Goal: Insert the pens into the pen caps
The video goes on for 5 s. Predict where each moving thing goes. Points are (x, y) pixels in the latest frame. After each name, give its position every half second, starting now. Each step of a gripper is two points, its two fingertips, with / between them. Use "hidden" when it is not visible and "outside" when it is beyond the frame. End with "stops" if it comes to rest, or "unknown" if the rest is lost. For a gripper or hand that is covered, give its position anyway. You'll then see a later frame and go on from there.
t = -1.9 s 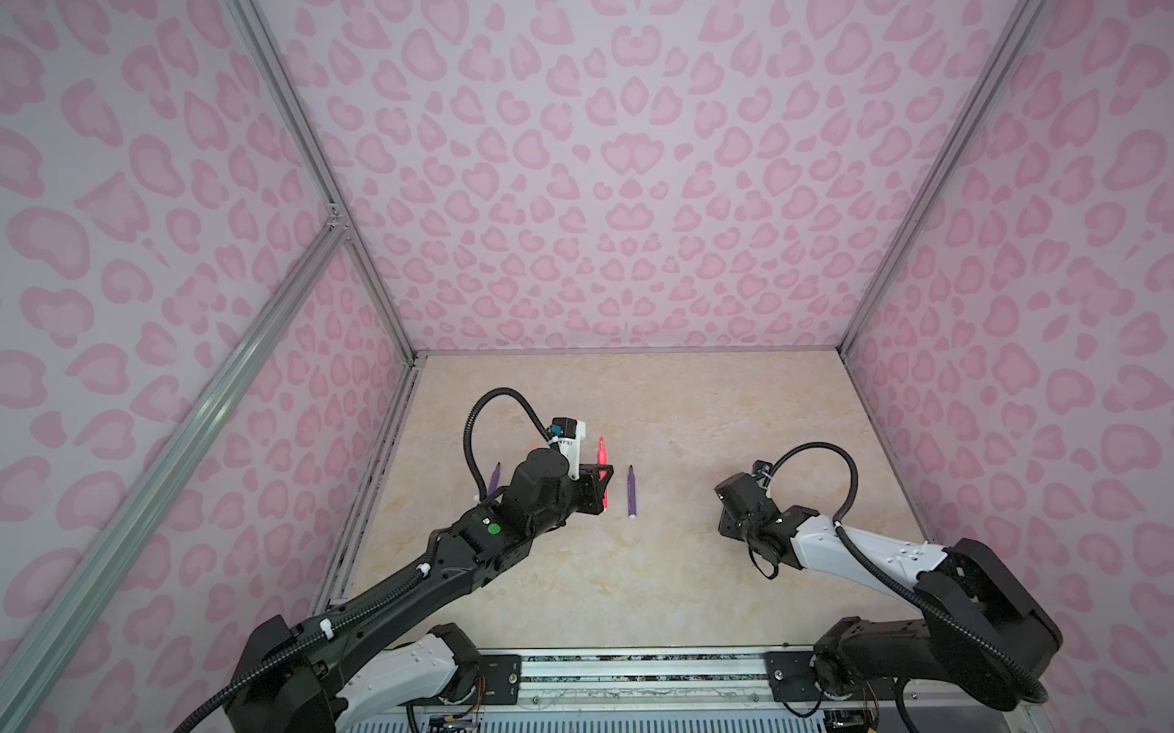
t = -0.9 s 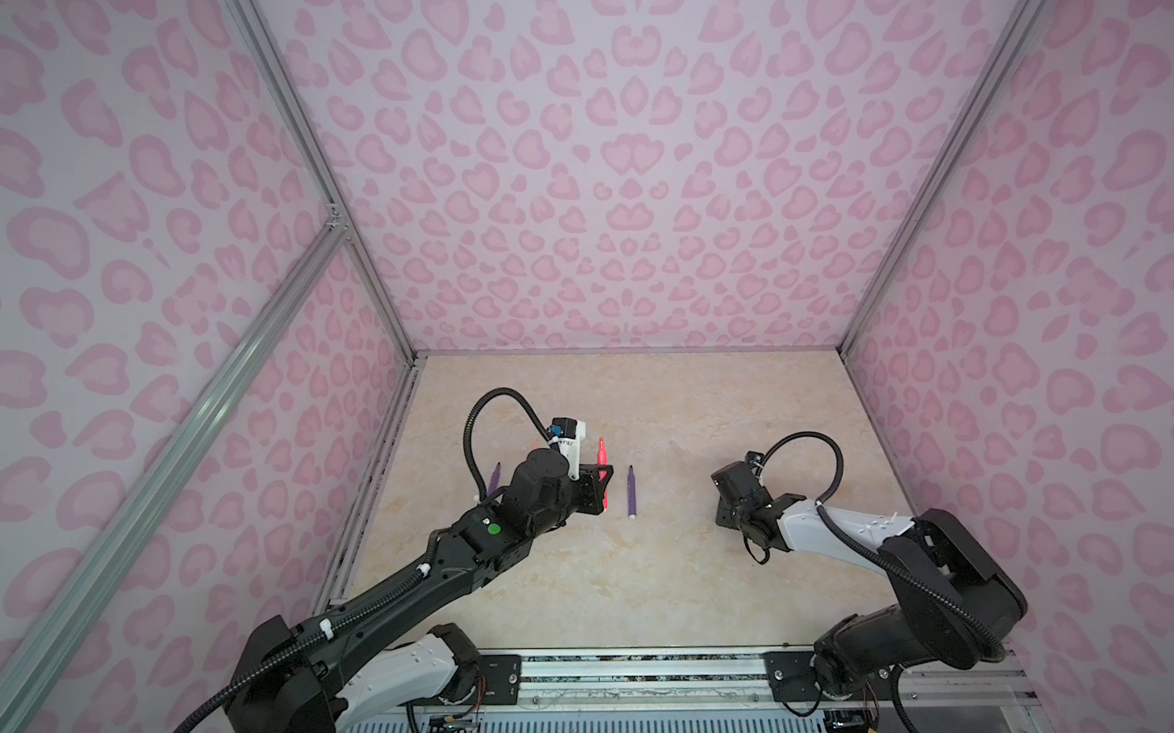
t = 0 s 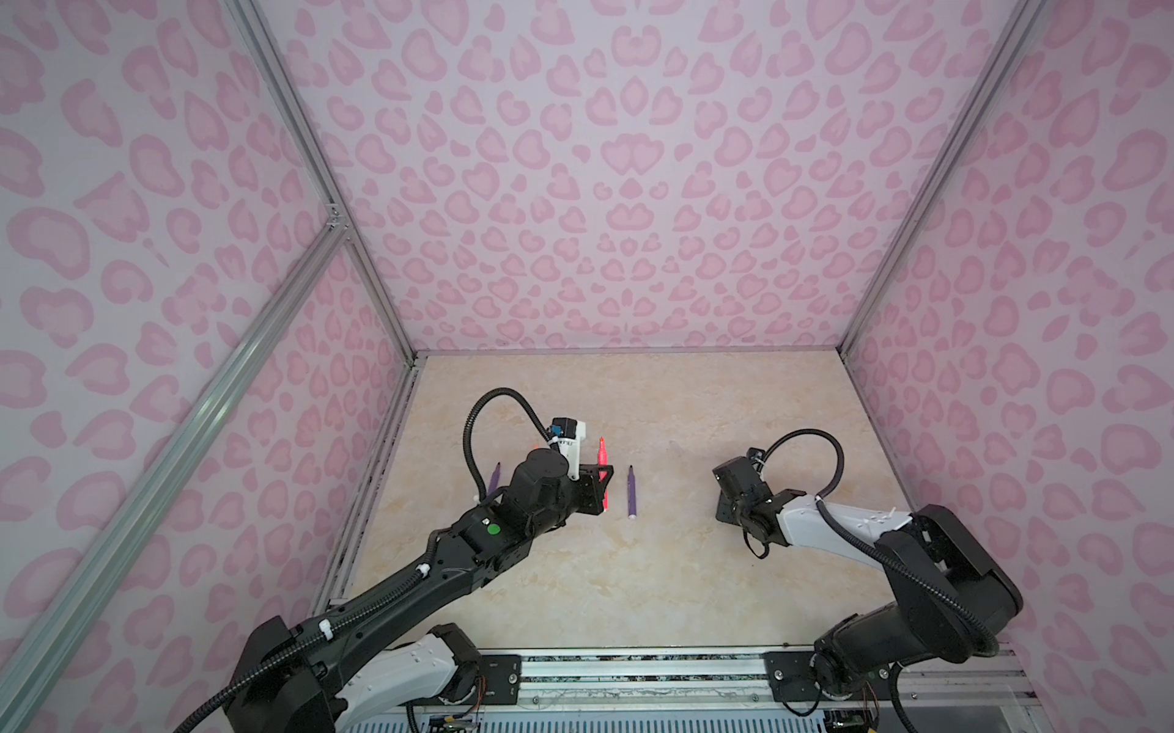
pink highlighter pen: (604, 473) (611, 482) (612, 483) (614, 483) (619, 486) (629, 492) (640, 498) (638, 497) stops
robot's left gripper: (606, 469)/(611, 469) (615, 476)/(619, 477) (604, 474)/(609, 475) (612, 474)/(616, 476) (634, 487)/(638, 489) (651, 496)/(655, 500) (650, 492)/(654, 495) (647, 490)/(651, 493) (643, 489)/(647, 492) stops
robot's right gripper: (735, 504)/(741, 505) (736, 489)/(741, 491) (693, 452)/(698, 453) (681, 433)/(686, 434) (680, 413)/(686, 414) (659, 423)/(664, 424) (643, 434)/(648, 434) (641, 435)/(646, 436) (637, 445)/(642, 445) (632, 453)/(637, 453) (617, 449)/(641, 446)

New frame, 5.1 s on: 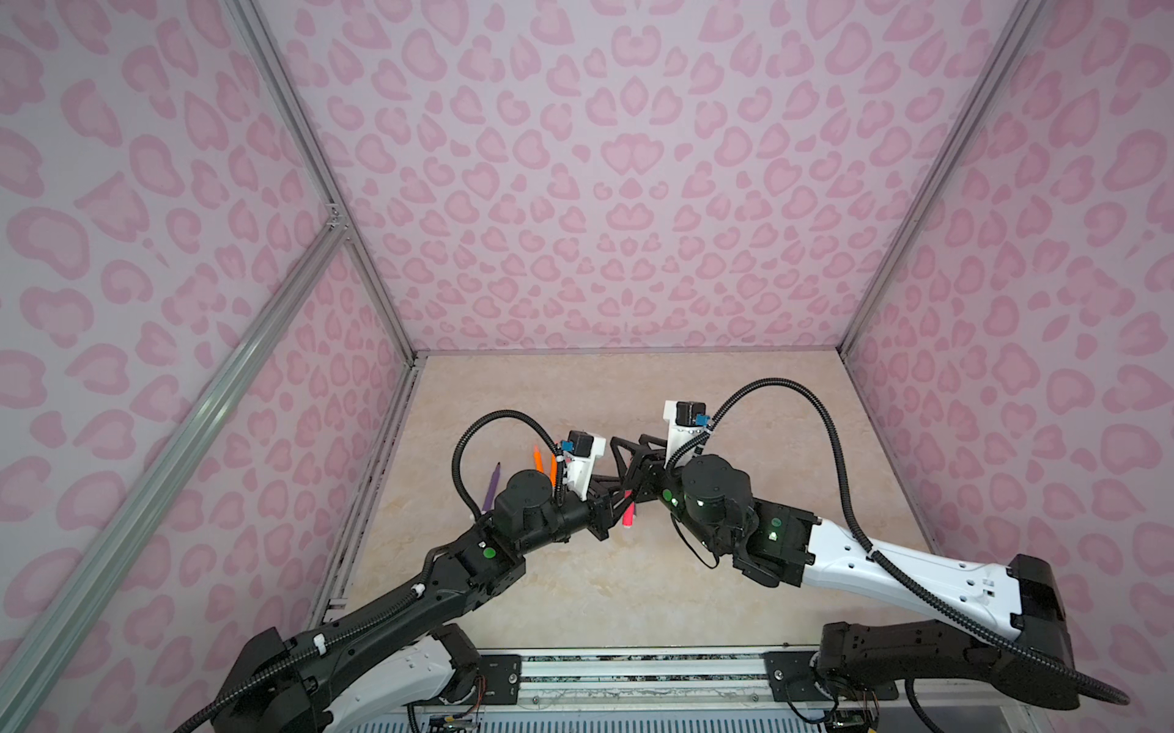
pink highlighter pen: (629, 493) (629, 491) (631, 493) (632, 507) (632, 521) (611, 503) (581, 475) (584, 484) stops
clear pen cap: (631, 462) hidden hidden hidden hidden hidden (578, 438) hidden hidden hidden hidden
robot's left gripper: (639, 485)/(642, 487) (638, 483)/(642, 486) (638, 484)/(642, 487) (639, 498)/(642, 501) (639, 509)/(641, 511) (620, 487)/(624, 489) (578, 479)/(583, 478) (588, 482)/(593, 482) (594, 482)/(598, 482) (590, 482)/(596, 482) (582, 478)/(605, 477)
robot's right gripper: (613, 440)/(639, 438) (612, 427)/(630, 427) (622, 433)/(626, 433) (625, 450)/(630, 450) (628, 463)/(632, 463) (624, 468)/(647, 470) (670, 446)/(712, 455) (692, 446)/(730, 456) (692, 451)/(729, 460) (691, 455)/(729, 464) (689, 443)/(730, 452)

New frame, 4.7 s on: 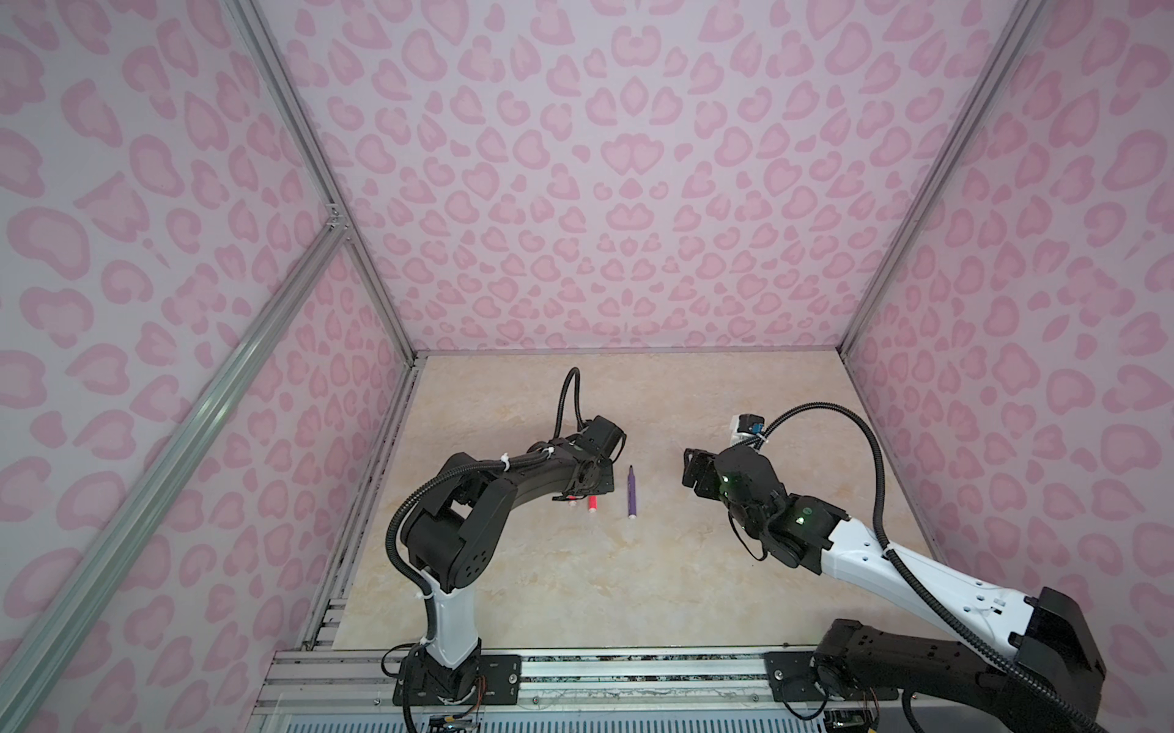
robot's left gripper: (587, 482)/(598, 481) (582, 471)/(607, 471) (614, 491)/(637, 493) (622, 494)/(642, 497) (622, 494)/(639, 496) (627, 495)/(634, 496) (628, 498)/(631, 499) (624, 482)/(628, 482) (621, 474)/(625, 475) (628, 475)/(631, 476) (633, 475)/(636, 476)
robot's right gripper: (687, 451)/(726, 460) (697, 439)/(739, 448) (713, 439)/(747, 447) (701, 439)/(732, 446) (701, 441)/(733, 448) (703, 440)/(734, 447) (701, 441)/(731, 448) (667, 450)/(699, 453) (628, 463)/(663, 459) (630, 445)/(658, 446) (619, 445)/(637, 447)

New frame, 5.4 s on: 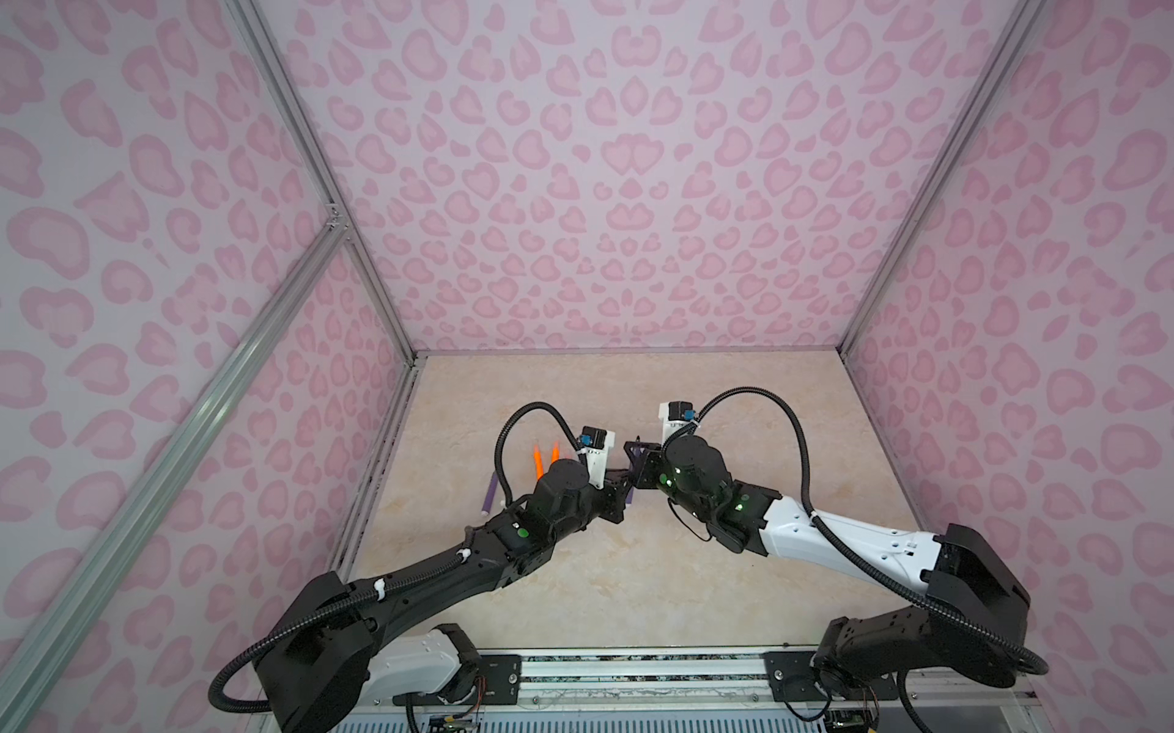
purple pen: (633, 471) (628, 474) (613, 473) (591, 465) stops
robot's left gripper: (633, 475)/(636, 476) (627, 476)/(636, 479) (619, 472)/(624, 473) (589, 467)/(593, 466) stops
robot's right gripper: (629, 445)/(630, 445) (621, 454)/(625, 454) (609, 451)/(640, 452) (691, 424)/(725, 433) (714, 439)/(746, 446) (711, 461)/(743, 468) (724, 486)/(744, 492) (725, 488)/(741, 493) (731, 482)/(746, 488) (733, 473)/(748, 478) (726, 460)/(747, 467)

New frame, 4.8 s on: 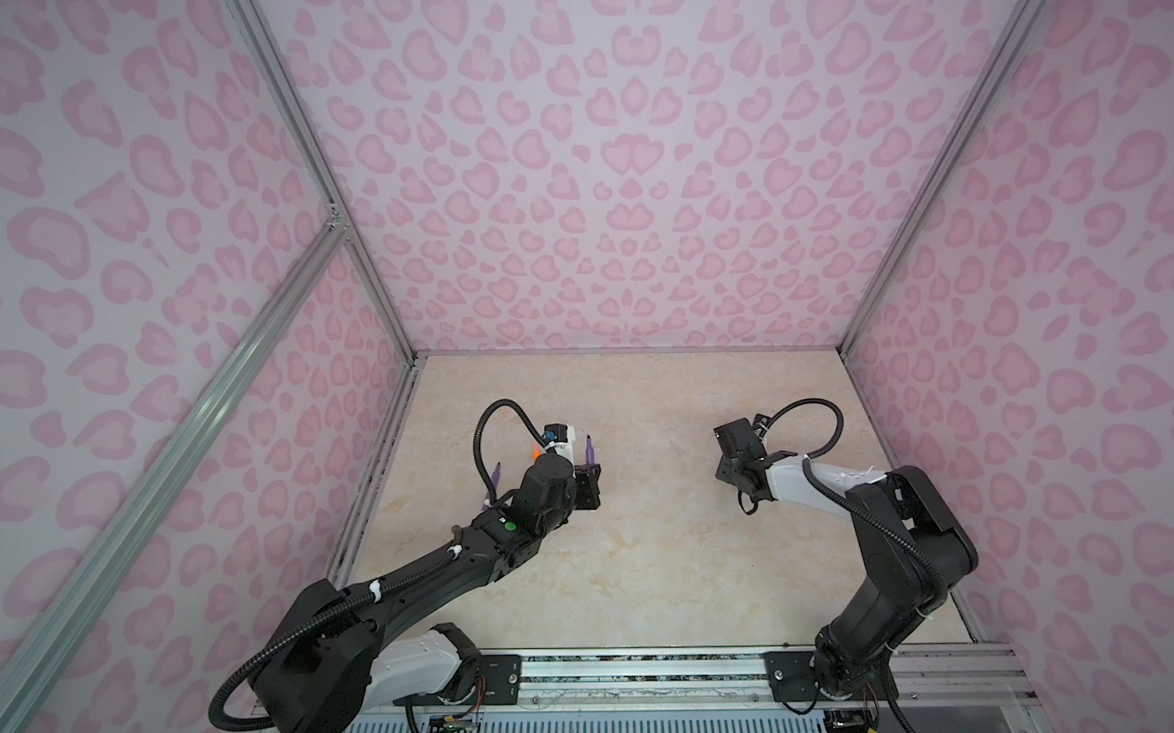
purple pen: (591, 467) (591, 467) (591, 467) (591, 467) (593, 467) (593, 468) (606, 473) (619, 478) (620, 478) (614, 475) (611, 473)
robot's left gripper: (594, 468)/(598, 468) (594, 468)/(599, 468) (595, 468)/(599, 468) (595, 467)/(599, 467) (596, 468)/(601, 468) (596, 468)/(601, 468) (601, 471)/(606, 471) (630, 479)/(635, 481) (633, 482)/(637, 484) (624, 474)/(629, 476) (613, 473)/(618, 474)
robot's right gripper: (733, 465)/(750, 471) (710, 458)/(736, 467) (714, 471)/(735, 479) (720, 478)/(735, 484) (719, 476)/(733, 481) (721, 477)/(730, 480) (722, 474)/(729, 476) (731, 445)/(736, 447) (689, 402)/(693, 403) (642, 414)/(646, 414) (634, 410)/(639, 410)

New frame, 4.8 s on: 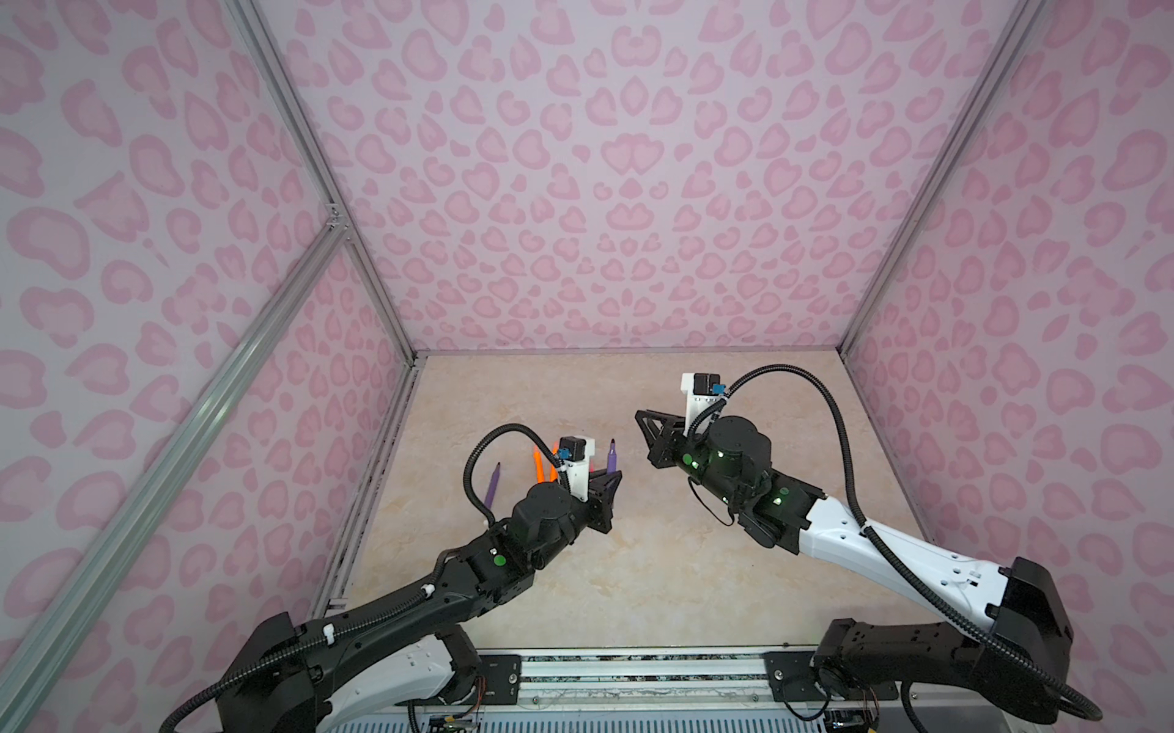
purple pen: (611, 473) (611, 474) (612, 475) (613, 475) (609, 473) (606, 474) (608, 480) (606, 473) (593, 470) (567, 468) (536, 466)
clear pen cap: (638, 420) (626, 423) (617, 427) (614, 433) (611, 438) (609, 444) (612, 451) (608, 444) (591, 440) (561, 437) (528, 437)
robot's left gripper: (615, 472)/(620, 474) (615, 473)/(620, 475) (618, 476)/(623, 478) (617, 475)/(621, 477) (613, 475)/(618, 476) (610, 476)/(615, 478) (610, 483)/(615, 484) (611, 474)/(615, 476) (608, 472)/(613, 473) (563, 467)/(569, 467) (539, 467)/(544, 466)
robot's right gripper: (638, 414)/(642, 414) (626, 412)/(631, 412) (617, 422)/(621, 421) (610, 426)/(614, 426) (607, 432)/(611, 432) (605, 440)/(610, 440) (608, 451)/(612, 451) (603, 435)/(628, 435) (606, 421)/(634, 421) (659, 409)/(687, 414) (661, 420)/(686, 421)

